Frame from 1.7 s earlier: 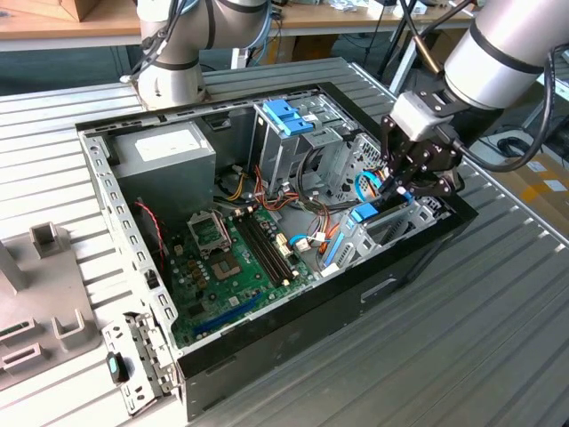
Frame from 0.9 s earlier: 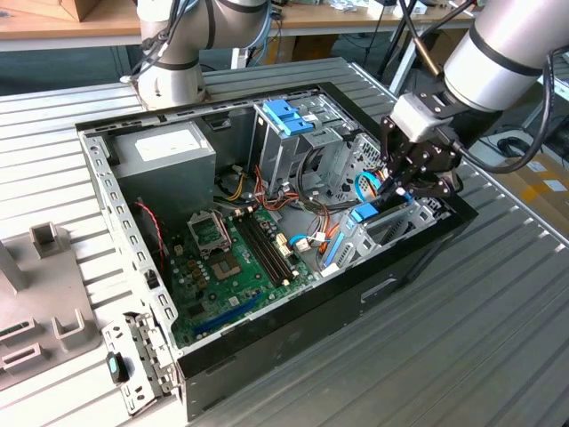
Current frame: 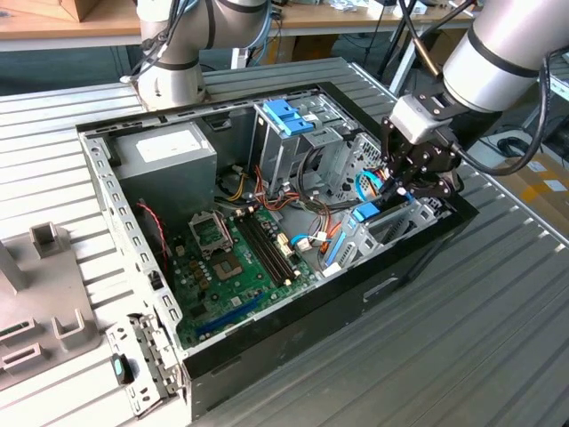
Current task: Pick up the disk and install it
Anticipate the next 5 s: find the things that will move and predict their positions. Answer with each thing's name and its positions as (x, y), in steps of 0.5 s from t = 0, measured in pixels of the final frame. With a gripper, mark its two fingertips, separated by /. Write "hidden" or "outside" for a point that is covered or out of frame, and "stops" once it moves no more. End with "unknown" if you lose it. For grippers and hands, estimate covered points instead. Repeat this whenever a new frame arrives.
gripper: (390, 190)/(393, 194) (390, 190)/(393, 194) (392, 189)/(395, 193) (393, 189)/(396, 193) (389, 193)/(392, 196) (388, 194)/(391, 197) (388, 194)/(391, 198) (384, 189)/(396, 203) (390, 178)/(402, 192) (397, 179)/(402, 185) (408, 177)/(410, 180)

